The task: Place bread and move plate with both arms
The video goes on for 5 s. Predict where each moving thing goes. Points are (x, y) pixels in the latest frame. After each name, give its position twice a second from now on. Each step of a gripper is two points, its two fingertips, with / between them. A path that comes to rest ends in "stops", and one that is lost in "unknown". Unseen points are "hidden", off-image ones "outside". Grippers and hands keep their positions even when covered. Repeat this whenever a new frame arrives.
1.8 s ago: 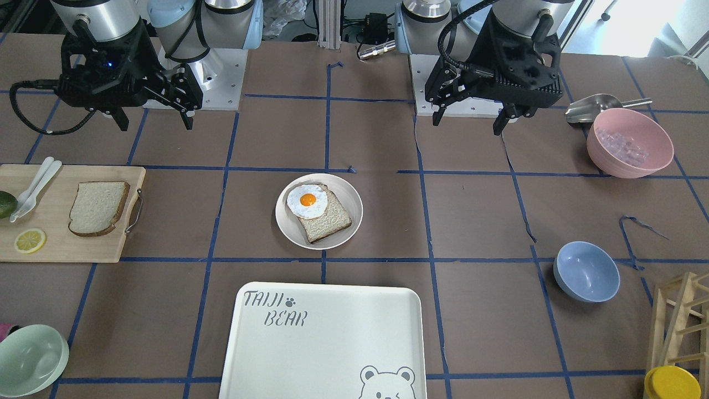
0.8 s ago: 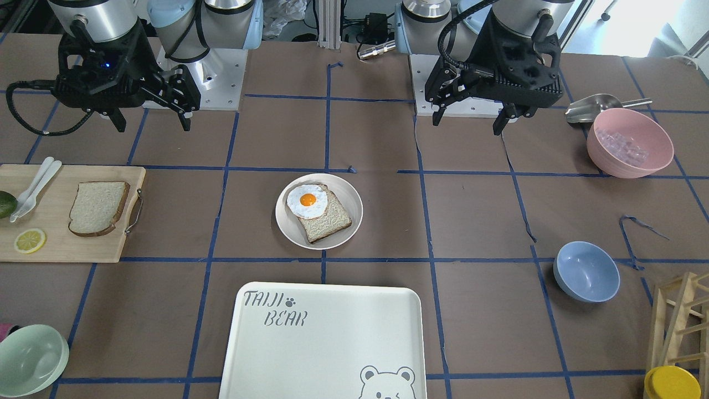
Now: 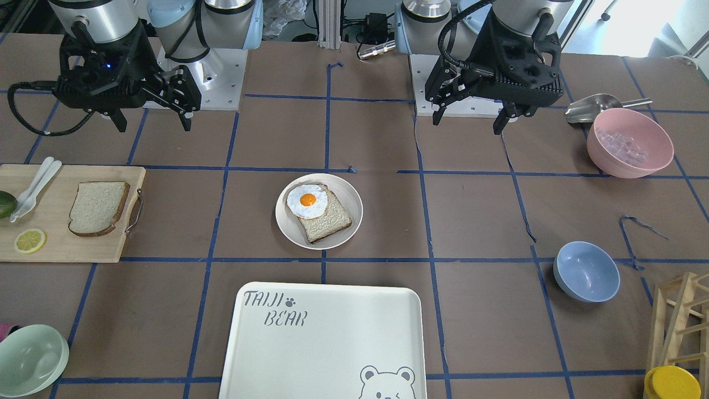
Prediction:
robot's right gripper: (187, 128)/(128, 129) (187, 131)/(129, 132) (183, 146)/(126, 147) (157, 167)/(104, 164) (138, 193)/(90, 186) (121, 214)/(86, 206) (116, 225)/(87, 217) (118, 228)/(90, 220) (118, 228)/(91, 221) (116, 227)/(95, 221) (116, 228)/(99, 223)

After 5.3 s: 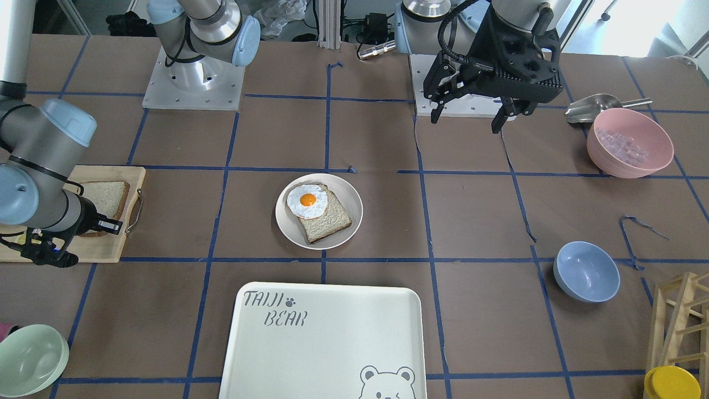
plain bread slice: (99, 207) (92, 201) (87, 196) (147, 196) (220, 197) (287, 198) (295, 201) (304, 205) (310, 208) stops
robot's left gripper: (488, 132)/(433, 122) (488, 131)/(433, 121) (488, 131)/(433, 121) (488, 131)/(433, 121) (488, 131)/(433, 121) (488, 130)/(434, 120) (489, 129)/(434, 120) (489, 129)/(434, 119) (489, 129)/(434, 119) (488, 129)/(433, 120) (467, 143)/(419, 141)
robot's right gripper: (113, 226)/(103, 224) (103, 216)/(100, 215) (90, 203)/(87, 202) (122, 203)/(119, 202) (225, 202)/(222, 201) (293, 203)/(291, 201) (306, 200)/(304, 198) (309, 212)/(306, 209) (317, 220)/(302, 206) (306, 221)/(279, 202) (266, 188)/(219, 180)

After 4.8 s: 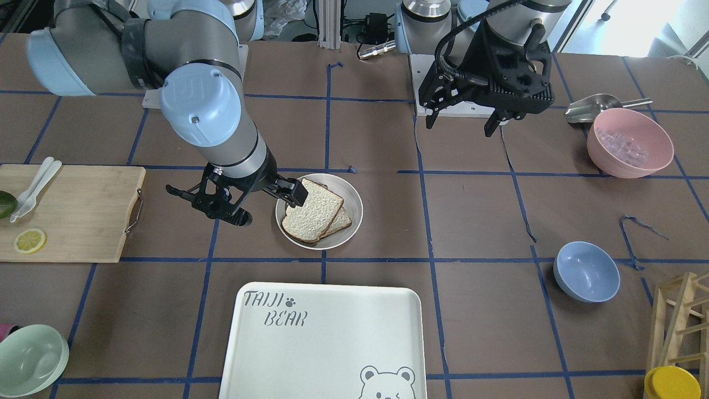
plain bread slice: (312, 211) (312, 211) (312, 211) (312, 211) (313, 210) (317, 205) (320, 201) (321, 209) (322, 217) (322, 252) (321, 293)
round white plate: (319, 211) (319, 211) (319, 211) (319, 211) (320, 210) (322, 208) (325, 205) (327, 212) (329, 219) (329, 255) (329, 295)
bread slice with egg topping: (321, 215) (321, 215) (321, 215) (321, 215) (322, 214) (324, 211) (327, 208) (329, 216) (331, 223) (332, 258) (332, 300)
fried egg: (308, 201) (308, 201) (308, 201) (308, 201) (308, 201) hidden hidden hidden (318, 209) (317, 243) (315, 282)
robot's left gripper: (480, 135)/(428, 128) (444, 153)/(400, 156) (401, 173)/(363, 178) (387, 179)/(352, 186) (379, 190)/(347, 196) (365, 197)/(356, 199) (363, 199)/(358, 200) (364, 202)/(362, 203) (367, 206)/(365, 207) (373, 225)/(372, 225) (374, 273)/(373, 273)
robot's right gripper: (291, 202)/(252, 187) (242, 181)/(190, 180) (215, 173)/(159, 179) (207, 169)/(151, 175) (199, 171)/(143, 176) (188, 173)/(131, 176) (186, 174)/(129, 177) (184, 175)/(127, 177) (179, 174)/(120, 176) (179, 160)/(120, 162) (180, 152)/(120, 154)

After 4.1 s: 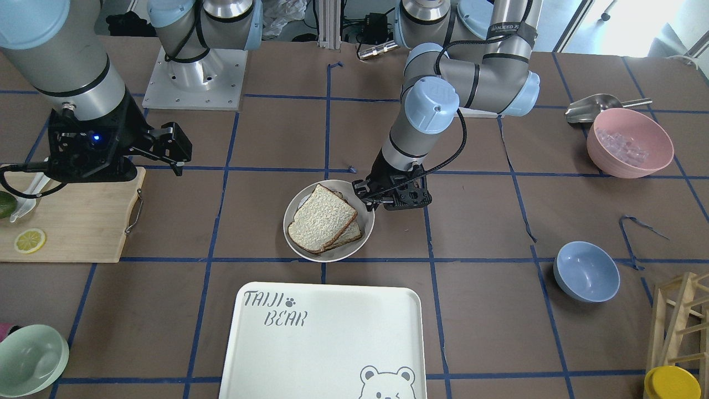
plain bread slice: (322, 218) (322, 259) (321, 300) (319, 335) (319, 348) (321, 355) stops
round white plate: (329, 221) (329, 261) (329, 302) (327, 336) (327, 346) stops
bread slice with egg topping: (331, 224) (332, 265) (332, 306) (330, 341) (329, 350) stops
fried egg: (318, 209) (316, 249) (315, 289) (313, 322) (312, 332) stops
robot's left gripper: (368, 208)/(366, 208) (374, 230)/(372, 230) (374, 284)/(372, 284) (371, 325)/(370, 326) (374, 330)/(370, 331) (398, 301)/(364, 309) (413, 222)/(370, 229) (441, 137)/(396, 142) (481, 128)/(428, 124) (489, 137)/(435, 131) (490, 140)/(435, 134)
robot's right gripper: (179, 171)/(120, 173) (178, 159)/(119, 161) (181, 149)/(122, 152) (191, 138)/(134, 142) (194, 135)/(138, 139) stops

